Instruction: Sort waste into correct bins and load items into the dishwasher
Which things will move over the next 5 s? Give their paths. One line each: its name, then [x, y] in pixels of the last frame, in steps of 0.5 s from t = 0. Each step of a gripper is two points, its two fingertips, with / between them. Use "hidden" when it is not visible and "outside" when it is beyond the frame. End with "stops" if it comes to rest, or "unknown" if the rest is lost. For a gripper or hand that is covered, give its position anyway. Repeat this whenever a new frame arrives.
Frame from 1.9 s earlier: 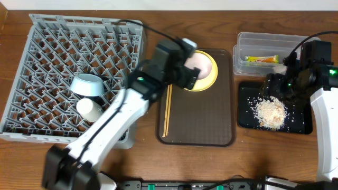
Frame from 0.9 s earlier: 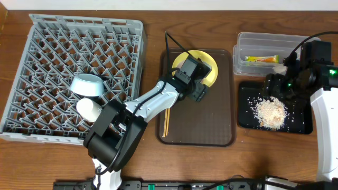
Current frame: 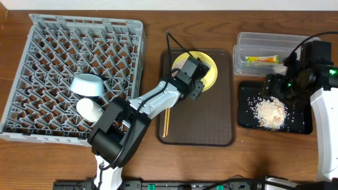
pink bowl: [188, 70] [187, 69] [181, 61] [153, 54] [130, 50] [117, 53] [108, 55] [105, 52] [112, 49] [116, 49] [112, 50]
robot's left gripper: [193, 80]/[197, 84] [196, 80]/[196, 81] [193, 62]/[194, 63] [157, 47]/[158, 47] [128, 42]/[128, 41] [119, 46]/[119, 46] [105, 47]/[106, 47] [103, 43]/[103, 43] [110, 39]/[110, 39] [113, 39]/[113, 39] [104, 45]/[105, 40]

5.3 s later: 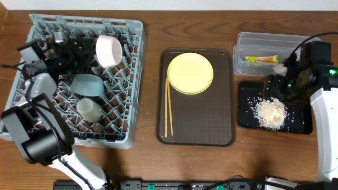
pink bowl: [109, 51] [108, 51] [104, 52] [101, 54] stops
wooden chopstick: [170, 107] [170, 107] [170, 107] [170, 107] [170, 107] [170, 107] [170, 107] [170, 107] [170, 107] [174, 106] [179, 105]
robot's left gripper: [91, 52]/[91, 40] [80, 50]/[80, 38] [114, 54]/[118, 47] [107, 55]/[115, 49] [108, 54]/[118, 48] [146, 72]/[168, 71] [159, 96]/[182, 99] [163, 112]/[183, 112] [168, 115]/[188, 116] [170, 118]/[187, 119] [177, 118]/[180, 119]

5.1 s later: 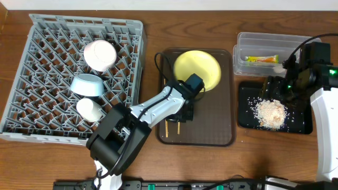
yellow plate: [198, 71] [202, 71] [207, 70] stops
wooden chopstick: [180, 105] [161, 92] [143, 79] [129, 72] [127, 79] [128, 86] [129, 87] [129, 87] [129, 87] [129, 87] hidden
wooden chopstick: [166, 108] [166, 108] [166, 108] [166, 108] [166, 108] [166, 108] [166, 108] [166, 108] [167, 107] [166, 100] [153, 87]
robot's left gripper: [178, 118]/[179, 119] [176, 118]/[177, 118] [153, 94]/[154, 94] [125, 89]/[126, 89] [123, 92]/[125, 92] [124, 89]/[136, 90] [155, 102]/[167, 102] [159, 112]/[171, 113] [167, 111]/[168, 111] [167, 105]/[168, 105] [128, 82]/[129, 82]

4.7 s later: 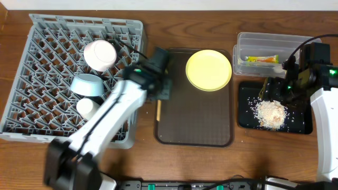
yellow plate: [209, 70] [209, 70] [209, 70] [209, 70] [209, 70] [209, 70] [209, 70] [204, 73] [197, 75] [193, 76] [192, 76]
wooden chopstick: [163, 89] [146, 85] [128, 82] [126, 90] stops
robot's left gripper: [158, 91]/[159, 91] [121, 82]/[122, 83] [119, 84]/[128, 85] [146, 61]/[162, 64] [193, 55]/[205, 61] [198, 71]/[207, 76] [192, 75]/[201, 79] [189, 81]/[196, 85] [181, 88]/[190, 93] [193, 78]/[205, 86] [201, 82]/[211, 93]

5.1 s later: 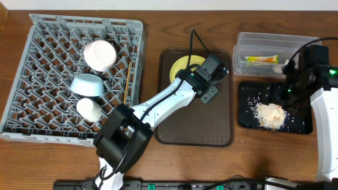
yellow plate: [192, 76] [192, 76] [192, 76] [188, 73] [181, 71] [176, 72] [178, 71] [167, 55] [154, 50] [151, 60] [175, 74]
robot's left gripper: [201, 81]/[212, 92] [203, 79]/[214, 90] [201, 88]/[209, 97] [199, 88]/[200, 89] [193, 86]/[194, 87] [190, 87]/[191, 88] [195, 86]/[195, 87] [189, 67]/[190, 68] [167, 57]/[168, 57] [166, 57]/[167, 57] [161, 47]/[162, 48]

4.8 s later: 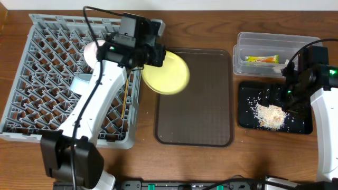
yellow plate: [165, 72] [189, 77] [189, 77] [189, 77] [189, 77] [189, 77] [189, 77] [189, 77] [189, 77] [186, 76] [184, 75]
robot's left gripper: [163, 52]/[164, 52] [172, 52]/[173, 52] [177, 55]/[178, 55] [187, 56]/[187, 56] [190, 56]/[191, 56] [197, 58]/[212, 65] [205, 81]/[215, 92] [200, 87]/[209, 97] [203, 93]/[204, 94] [199, 89]/[200, 90] [200, 89]/[200, 89]

